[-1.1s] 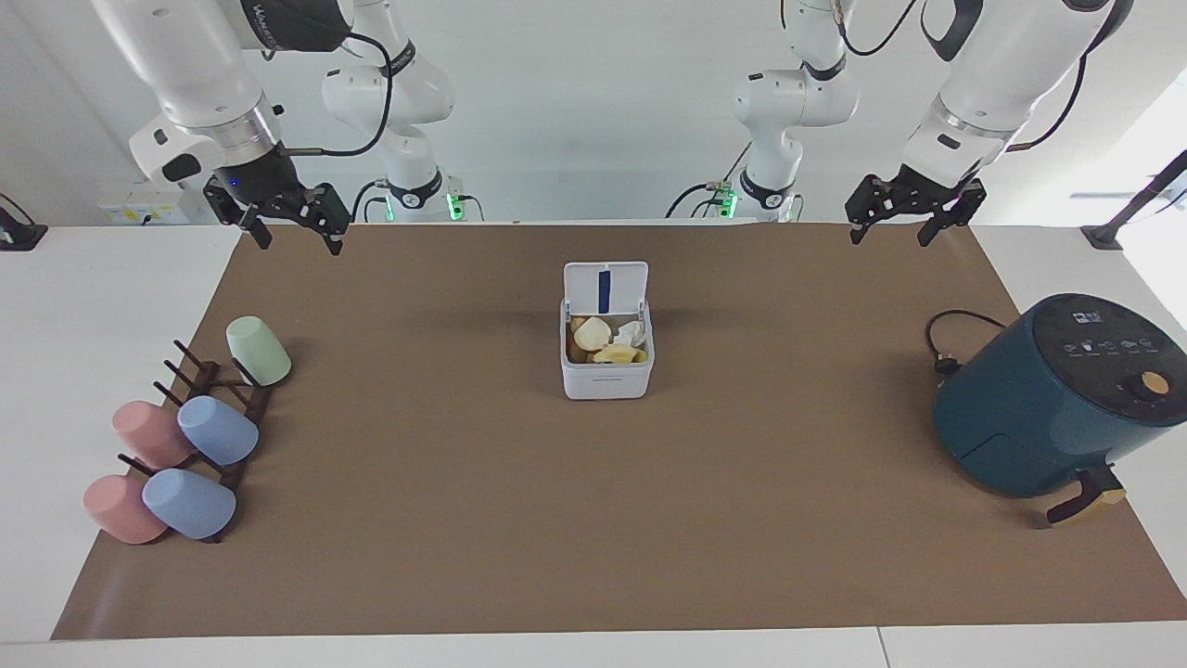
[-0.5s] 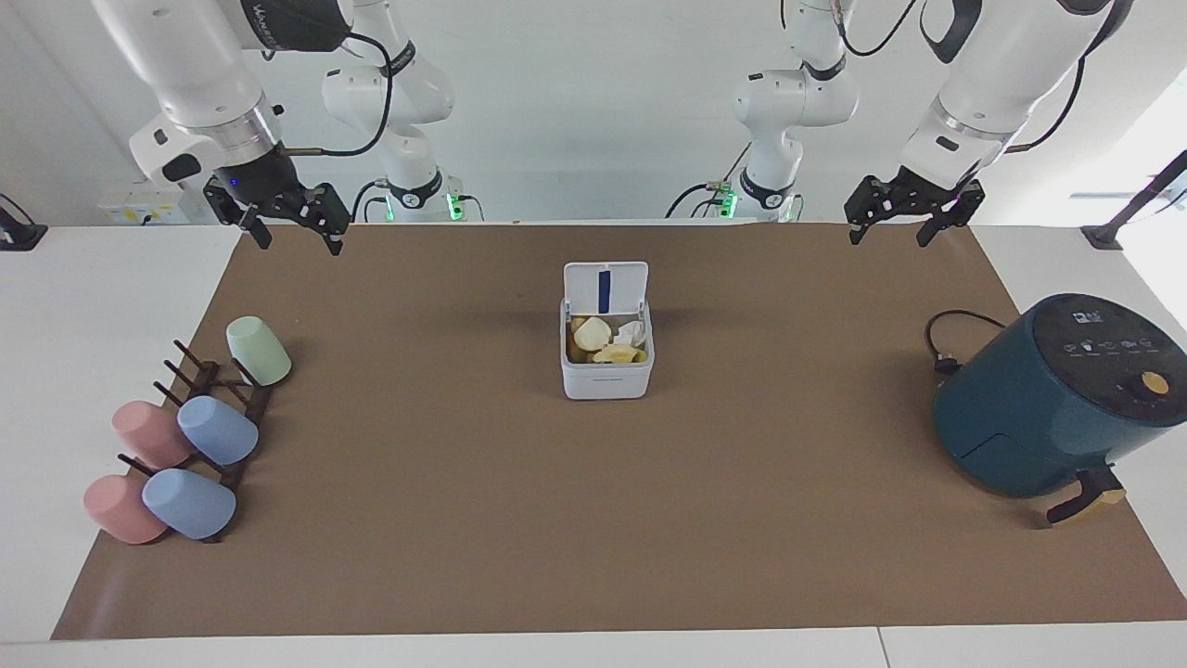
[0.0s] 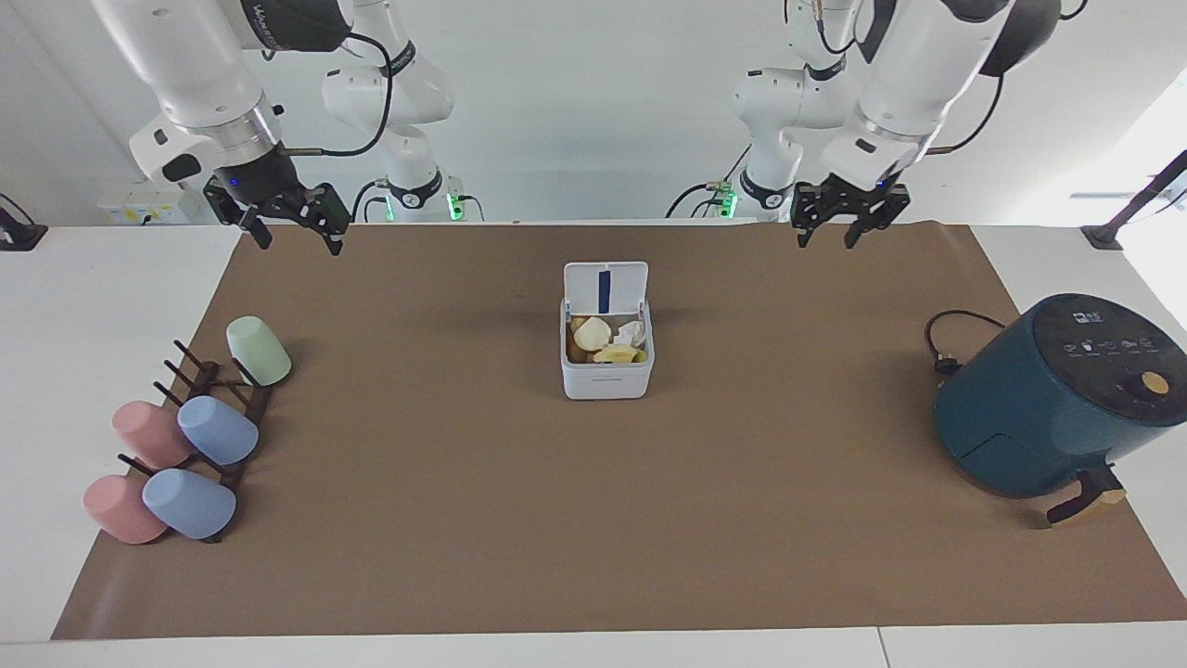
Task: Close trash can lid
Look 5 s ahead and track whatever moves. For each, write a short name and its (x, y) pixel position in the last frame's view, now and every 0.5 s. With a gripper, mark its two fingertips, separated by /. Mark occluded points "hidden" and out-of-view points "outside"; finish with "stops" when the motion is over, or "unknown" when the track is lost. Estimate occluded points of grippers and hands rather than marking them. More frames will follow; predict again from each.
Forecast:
white trash can lid: (605, 288) (605, 288) (605, 288) (605, 293) (605, 308) (606, 320) (606, 328) stops
robot's left gripper: (809, 243)/(855, 243) (666, 212)/(667, 212) (609, 230)/(610, 230) (616, 268)/(617, 268) (622, 308)/(623, 308) (619, 342)/(620, 342) (620, 357)/(620, 357) (620, 360)/(620, 360) (619, 362)/(619, 362) (639, 351)/(639, 351) (773, 314)/(796, 314)

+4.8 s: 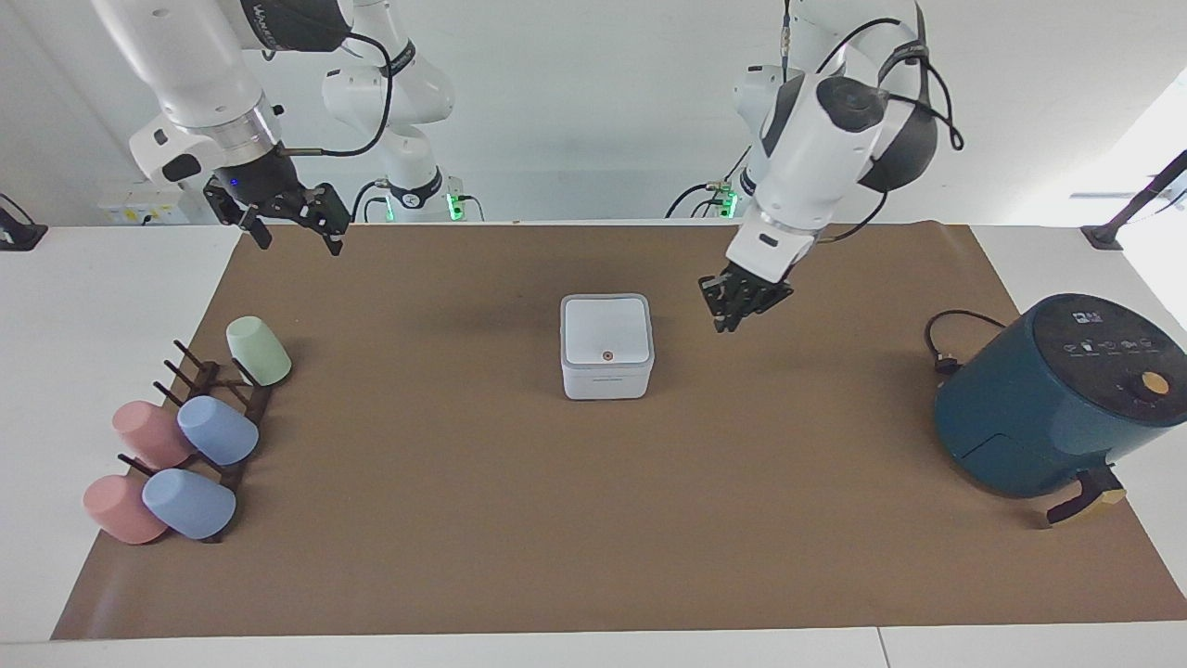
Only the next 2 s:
robot's left gripper: (723, 329)/(731, 329) (842, 276)/(897, 277) (862, 227)/(923, 229) (861, 240)/(922, 242) (864, 240)/(926, 242)

